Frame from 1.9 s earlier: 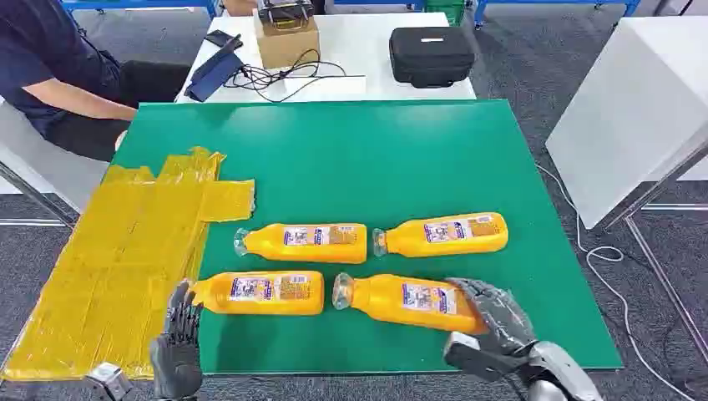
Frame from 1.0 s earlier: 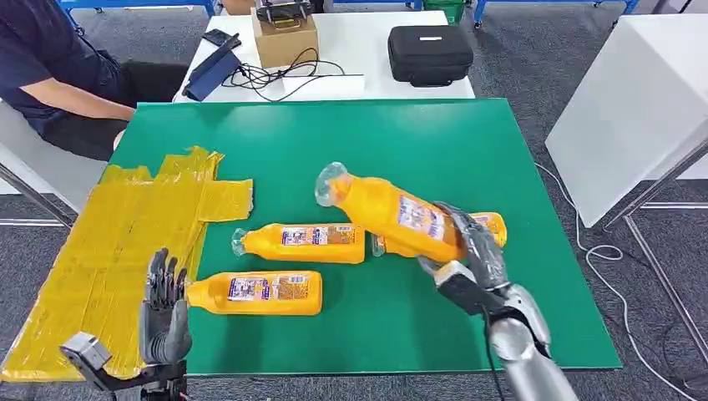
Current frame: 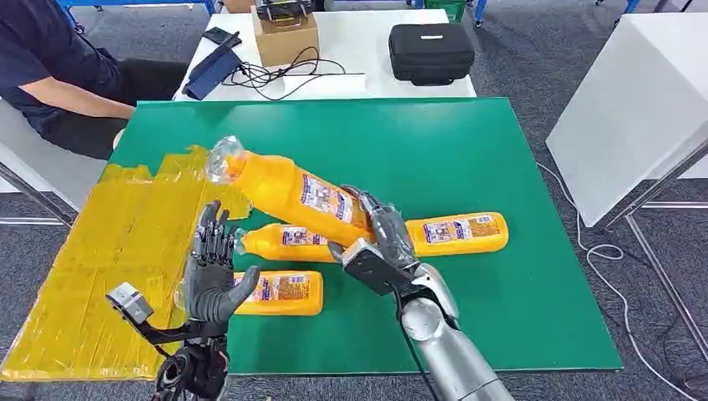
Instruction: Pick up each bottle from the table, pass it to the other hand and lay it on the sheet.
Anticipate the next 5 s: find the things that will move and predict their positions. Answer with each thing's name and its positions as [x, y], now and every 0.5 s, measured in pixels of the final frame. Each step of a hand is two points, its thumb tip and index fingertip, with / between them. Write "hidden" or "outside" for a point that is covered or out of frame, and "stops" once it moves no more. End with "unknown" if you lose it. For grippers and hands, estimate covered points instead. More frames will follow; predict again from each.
orange detergent bottle: [294, 196] [222, 213] [210, 246] [197, 280] [195, 291] [193, 276] [184, 246] [175, 215] [182, 210] [194, 235] [199, 229]
left robot hand: [256, 268]/[214, 203] [251, 258]/[208, 205] [241, 275]/[206, 218] [231, 292]/[204, 232] [228, 296]/[204, 245] [224, 282]/[202, 242] [210, 255]/[198, 214] [196, 227]/[194, 186] [196, 222]/[202, 179] [199, 244]/[206, 201] [193, 227]/[190, 190]
right robot hand: [332, 246]/[344, 187] [277, 255]/[279, 200] [266, 283]/[261, 229] [256, 312]/[244, 258] [256, 323]/[240, 267] [269, 321]/[252, 259] [291, 314]/[275, 244] [313, 308]/[297, 229] [322, 307]/[307, 225] [314, 319]/[300, 236] [304, 328]/[288, 248]

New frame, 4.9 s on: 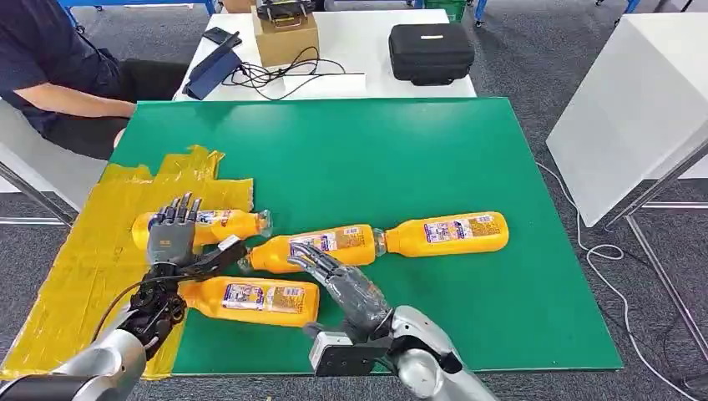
orange detergent bottle: [199, 228] [200, 231] [200, 233] [190, 198] [146, 130] [163, 95] [185, 79] stops
orange detergent bottle: [250, 300] [251, 300] [251, 300] [254, 298] [257, 295] [255, 298] [255, 298] [263, 281] [272, 265] [289, 238] [279, 221]
left robot hand: [197, 235]/[199, 198] [175, 195]/[153, 155] [154, 154]/[107, 113] [154, 138]/[105, 94] [164, 134]/[119, 85] [161, 132]/[117, 81] [148, 133]/[106, 82] [110, 147]/[66, 101] [72, 160]/[26, 119] [105, 191]/[88, 152] [153, 208]/[148, 167]
right robot hand: [306, 328]/[290, 245] [295, 327]/[279, 259] [284, 327]/[268, 274] [279, 322]/[263, 281] [289, 314]/[288, 272] [291, 314]/[295, 274] [293, 314]/[298, 275] [310, 306]/[314, 264] [326, 298]/[329, 254] [340, 280]/[345, 232] [329, 267]/[336, 218]
human hand: [148, 111]/[158, 121] [144, 150]/[151, 167] [139, 189]/[143, 212] [141, 190]/[139, 217] [133, 140]/[134, 162] [162, 112]/[171, 136] [183, 101]/[195, 126] [166, 105]/[178, 123] [149, 109]/[160, 120] stops

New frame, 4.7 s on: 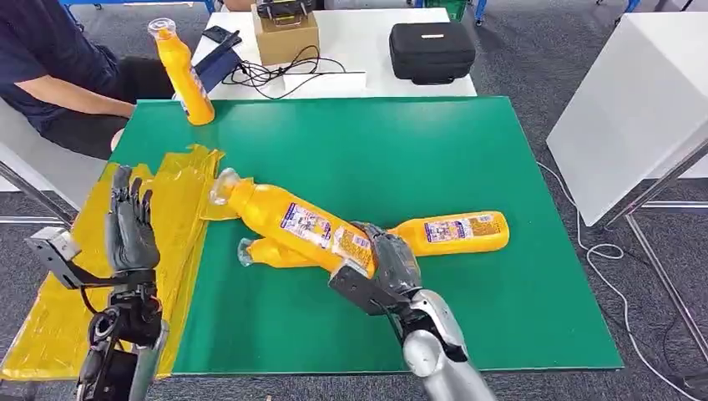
orange detergent bottle: [298, 226] [267, 217] [236, 208] [218, 209] [219, 225] [219, 237] [203, 229] [128, 192] [146, 205] [180, 244] [179, 248]
left robot hand: [125, 205]/[124, 167] [172, 211]/[163, 167] [219, 217]/[203, 166] [243, 222]/[224, 171] [233, 226]/[216, 184] [225, 229]/[210, 195] [218, 220]/[193, 186] [170, 191]/[111, 156] [175, 226]/[161, 163] [202, 254]/[210, 212] [200, 256]/[208, 217]
right robot hand: [345, 271]/[352, 223] [317, 264]/[326, 215] [290, 257]/[300, 208] [272, 259]/[283, 211] [268, 274]/[279, 229] [266, 286]/[276, 242] [278, 278]/[286, 226] [321, 244]/[346, 181] [355, 233]/[361, 176] [360, 235]/[359, 179] [352, 237]/[355, 186]

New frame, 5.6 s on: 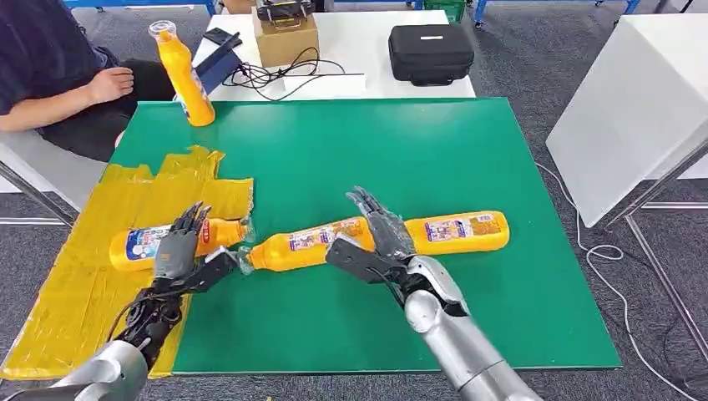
orange detergent bottle: [179, 244] [178, 244] [175, 228] [145, 165] [129, 134] [102, 117] [163, 97] stops
orange detergent bottle: [310, 246] [309, 250] [310, 248] [312, 247] [314, 247] [305, 189] [316, 164] [291, 165] [260, 184] [232, 205] [222, 211]
orange detergent bottle: [444, 235] [446, 235] [446, 235] [448, 234] [458, 244] stops
left robot hand: [200, 246]/[209, 206] [183, 189]/[157, 161] [191, 164]/[173, 116] [197, 153]/[184, 96] [189, 157]/[178, 97] [194, 177]/[198, 140] [207, 197]/[198, 172] [244, 201]/[223, 165] [248, 203]/[222, 168] [244, 206]/[215, 174] [239, 209]/[206, 177]
right robot hand: [337, 238]/[348, 194] [332, 260]/[341, 214] [332, 259]/[338, 218] [337, 261]/[347, 220] [341, 263]/[352, 229] [337, 222]/[352, 181] [354, 210]/[370, 161] [331, 212]/[343, 165] [303, 230]/[315, 185] [277, 251]/[290, 205] [270, 263]/[283, 213]
human hand: [126, 69]/[133, 75] [124, 164]/[131, 173] [142, 202]/[134, 222] [117, 156]/[102, 182] [113, 135]/[106, 162] [114, 147]/[121, 167] [166, 126]/[175, 147] [157, 112]/[163, 132] [153, 107]/[159, 126] stops

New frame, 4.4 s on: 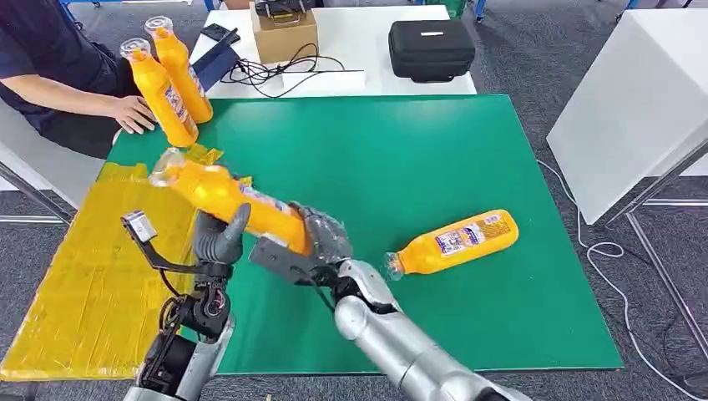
orange detergent bottle: [234, 204] [224, 210] [214, 216] [204, 222] [176, 225] [159, 233] [178, 257] [177, 250] [181, 239] [183, 235] [165, 229]
left robot hand: [246, 205]/[217, 173] [240, 209]/[208, 176] [235, 212]/[199, 180] [229, 216]/[190, 184] [204, 236]/[184, 186] [186, 255]/[183, 196] [194, 264]/[199, 224] [176, 255]/[173, 213] [156, 242]/[145, 200] [134, 237]/[126, 185] [116, 237]/[114, 172]
right robot hand: [279, 248]/[292, 204] [271, 261]/[284, 212] [264, 273]/[277, 219] [257, 286]/[269, 227] [330, 233]/[339, 178] [386, 190]/[391, 137] [379, 188]/[377, 134] [401, 209]/[394, 158] [480, 226]/[470, 180] [514, 241]/[503, 199] [495, 250]/[492, 209]
human hand: [150, 105]/[157, 124] [150, 105]/[157, 124] [150, 105]/[157, 124] [150, 105]/[157, 124] [152, 105]/[158, 124] [152, 105]/[159, 124] [151, 107]/[158, 126] [153, 108]/[160, 127] [154, 107]/[161, 126] [161, 143]/[162, 167] [161, 217]/[152, 255]

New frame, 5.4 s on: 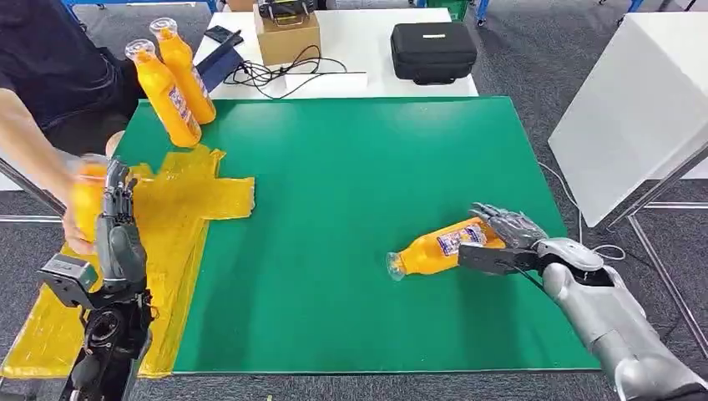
orange detergent bottle: [94, 202] [105, 113] [121, 92] [125, 82] [120, 79] stops
orange detergent bottle: [457, 244] [455, 247] [454, 246] [428, 210] [336, 152] [280, 155] [230, 187] [217, 207] [204, 227] [198, 237] [197, 240]
left robot hand: [117, 228]/[116, 158] [117, 222]/[117, 153] [117, 220]/[116, 151] [136, 234]/[138, 170] [189, 240]/[187, 186] [252, 226]/[229, 165] [247, 220]/[215, 177] [243, 228]/[209, 180] [238, 235]/[204, 182] [236, 239]/[204, 191] [235, 241]/[208, 205]
right robot hand: [469, 250]/[470, 212] [470, 260]/[473, 224] [469, 260]/[473, 225] [444, 242]/[453, 197] [353, 205]/[372, 150] [305, 215]/[324, 160] [259, 251]/[279, 197] [255, 262]/[266, 205] [251, 273]/[254, 212] [249, 278]/[246, 216] [248, 279]/[242, 219]
human hand: [93, 217]/[95, 248] [120, 128]/[118, 155] [123, 114]/[118, 138] [128, 119]/[121, 143] stops

